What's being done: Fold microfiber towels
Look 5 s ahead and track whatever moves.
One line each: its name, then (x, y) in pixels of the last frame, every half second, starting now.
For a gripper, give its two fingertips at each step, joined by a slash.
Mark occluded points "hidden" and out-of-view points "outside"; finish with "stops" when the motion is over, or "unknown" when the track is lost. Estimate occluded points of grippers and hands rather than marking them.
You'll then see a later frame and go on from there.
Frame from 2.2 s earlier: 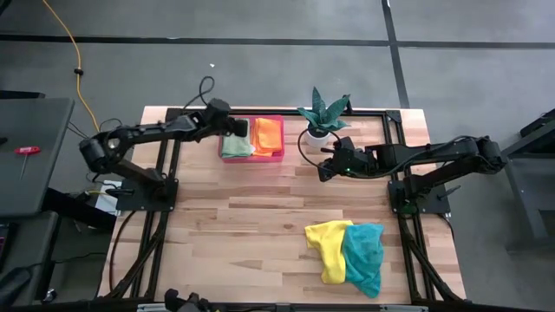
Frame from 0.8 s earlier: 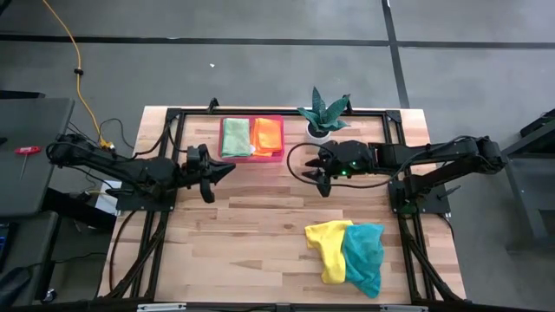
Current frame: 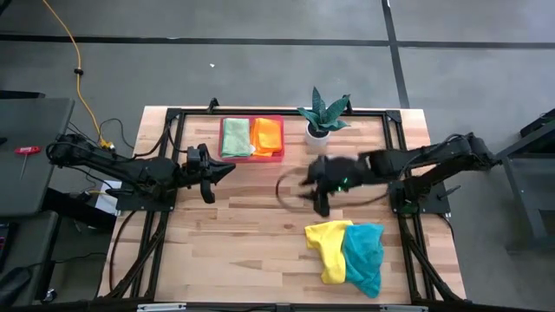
yellow microfiber towel: (330, 247) (330, 247) (330, 247) (330, 247) (324, 241) (291, 206) (279, 188) (297, 205) (282, 193) (274, 187) (276, 186)
teal microfiber towel: (363, 257) (363, 257) (363, 257) (363, 257) (361, 257) (326, 219) (289, 181) (293, 178) (295, 181) stops
robot's left gripper: (236, 165)/(236, 166) (236, 165)/(236, 165) (236, 165)/(236, 165) (236, 165)/(236, 165) (236, 163)/(236, 163) (234, 158)/(234, 158) (234, 157)/(234, 157) (234, 157)/(234, 158) (238, 168)/(238, 169) (249, 189)/(252, 194) (265, 212)/(267, 222)
robot's right gripper: (299, 197)/(300, 187) (312, 249)/(309, 238) (311, 251)/(305, 242) (310, 247)/(305, 240) (299, 216)/(299, 216) (280, 158)/(280, 158) (311, 170)/(311, 170) (308, 191)/(308, 191) (276, 145)/(276, 145) (282, 140)/(282, 140) (287, 136)/(287, 136)

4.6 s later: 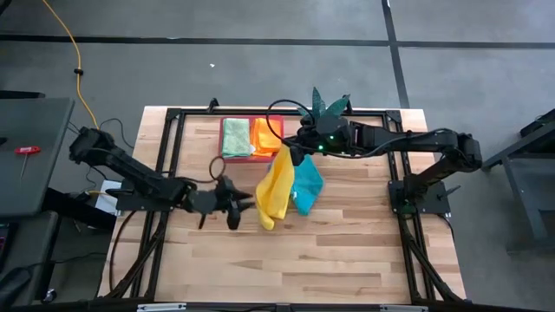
robot's left gripper: (253, 197)/(255, 203) (272, 213)/(272, 223) (262, 218)/(260, 227) (235, 210)/(232, 219) (248, 210)/(248, 220) (264, 211)/(265, 220) (243, 221)/(243, 225) (235, 215)/(235, 219) (244, 221)/(244, 222) (251, 222)/(251, 222) (252, 221)/(252, 221)

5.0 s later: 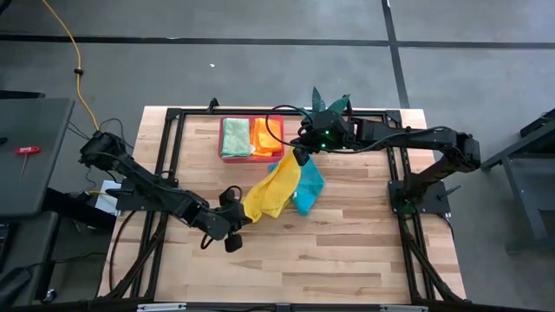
yellow microfiber towel: (272, 189) (272, 189) (272, 189) (272, 189) (272, 189) (273, 188) (273, 186) (271, 182) (268, 162) (264, 160) (268, 173)
robot's left gripper: (252, 221)/(252, 221) (252, 222)/(252, 222) (252, 222)/(252, 222) (252, 217)/(253, 222) (249, 212)/(249, 221) (249, 214)/(249, 223) (249, 213)/(249, 213) (229, 169)/(229, 169) (212, 142)/(212, 142) (202, 126)/(202, 126) (205, 130)/(205, 130)
robot's right gripper: (292, 143)/(292, 143) (292, 143)/(292, 143) (292, 143)/(292, 143) (292, 143)/(292, 143) (292, 143)/(292, 143) (291, 143)/(291, 143) (293, 145)/(293, 145) (308, 155)/(308, 155) (319, 138)/(319, 138) (323, 130)/(323, 130) (325, 141)/(325, 141)

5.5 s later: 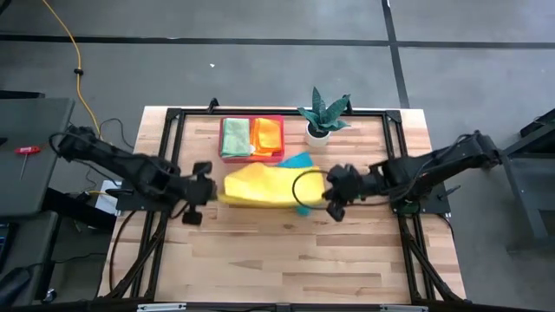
yellow microfiber towel: (271, 185) (268, 207) (264, 229) (262, 232) (263, 223) stops
teal microfiber towel: (297, 182) (294, 193) (292, 204) (290, 213) stops
robot's left gripper: (217, 197)/(217, 197) (215, 232)/(215, 232) (204, 262)/(204, 262) (202, 255)/(202, 255) (208, 221)/(208, 221) (208, 217)/(208, 217) (211, 218)/(211, 218) (217, 217)/(217, 217) (222, 212)/(222, 212) (207, 206)/(207, 206) (208, 208)/(208, 208)
robot's right gripper: (323, 195)/(323, 195) (325, 227)/(325, 227) (321, 260)/(321, 260) (314, 245)/(314, 245) (314, 205)/(314, 205) (316, 201)/(316, 201) stops

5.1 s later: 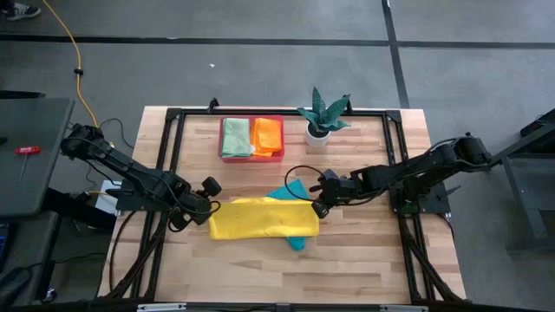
yellow microfiber towel: (264, 219) (264, 218) (265, 217) (265, 217) (265, 217) (264, 216) (263, 214) (260, 208) stops
teal microfiber towel: (290, 213) (290, 213) (290, 213) (290, 213) (290, 213) (292, 212) (294, 208) (300, 196) (300, 196) (302, 195) (312, 192)
robot's left gripper: (208, 207)/(208, 208) (212, 201)/(208, 206) (212, 200)/(207, 207) (226, 212)/(222, 219) (225, 221)/(225, 221) (226, 223)/(226, 223) (223, 221)/(223, 221) (217, 222)/(217, 222) (218, 222)/(218, 222) (218, 222)/(218, 222) (213, 223)/(213, 223)
robot's right gripper: (317, 201)/(317, 201) (317, 201)/(317, 201) (312, 199)/(315, 196) (321, 188)/(328, 181) (319, 192)/(325, 185) (294, 190)/(294, 190) (305, 190)/(305, 190) (350, 173)/(350, 173) (327, 182)/(327, 182) (311, 196)/(311, 196) (345, 183)/(345, 183)

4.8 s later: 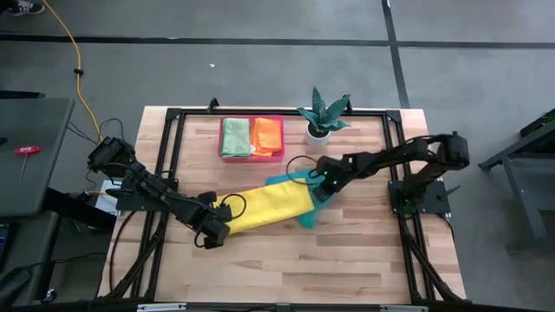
teal microfiber towel: (305, 194) (323, 189) (340, 184) (354, 179) stops
robot's left gripper: (218, 222)/(218, 222) (211, 225)/(211, 225) (217, 217)/(217, 217) (256, 196)/(256, 196) (259, 175)/(259, 175) (259, 177)/(259, 177) (259, 177)/(259, 177) (259, 177)/(259, 177) (259, 177)/(259, 177) (260, 174)/(260, 176) (236, 200)/(238, 206)
robot's right gripper: (324, 194)/(324, 194) (364, 172)/(364, 172) (328, 166)/(328, 166) (312, 165)/(312, 165) (310, 170)/(310, 170) (310, 167)/(310, 167) (309, 166)/(309, 166) (309, 166)/(309, 166) (309, 166)/(309, 166) (308, 166)/(308, 166) (301, 189)/(301, 189)

